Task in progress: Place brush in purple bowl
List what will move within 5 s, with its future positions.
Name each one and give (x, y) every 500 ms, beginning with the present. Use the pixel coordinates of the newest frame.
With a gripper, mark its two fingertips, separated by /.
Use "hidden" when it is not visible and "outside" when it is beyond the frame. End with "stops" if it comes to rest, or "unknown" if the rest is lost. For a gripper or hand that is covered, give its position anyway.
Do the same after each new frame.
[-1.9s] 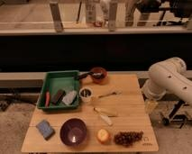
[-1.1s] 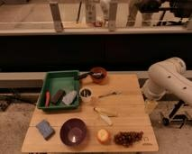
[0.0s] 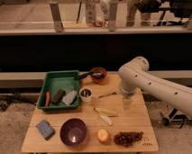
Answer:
robot's right gripper: (126, 108)/(120, 88) (122, 106)/(115, 87) (118, 105)/(111, 87) (114, 104)/(108, 86) (110, 102)/(103, 85) (107, 100)/(100, 84) (103, 99)/(96, 83) (100, 100)/(92, 84) (99, 96)/(92, 81) (98, 91)/(90, 75) (100, 83)/(92, 68)

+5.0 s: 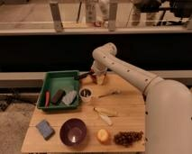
robot's right gripper: (100, 83)/(92, 68) (99, 77)/(91, 62) (99, 75)/(91, 61) (99, 77)/(92, 63) (100, 77)/(93, 65) (100, 77)/(94, 66) (99, 75)/(93, 65) (100, 75)/(93, 65) (99, 75)/(93, 65) (99, 76)/(93, 66) (99, 77)/(93, 68)

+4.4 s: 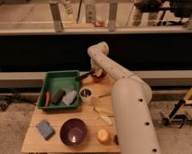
robot's right gripper: (99, 76)/(92, 66) (99, 77)/(92, 67) (98, 78)/(93, 71) (97, 76)/(96, 74) (96, 72)/(96, 71) (96, 73)/(94, 69) (98, 77)/(92, 67) (97, 77)/(92, 67) (98, 79)/(90, 65) (99, 79)/(90, 66) (97, 80)/(89, 67)

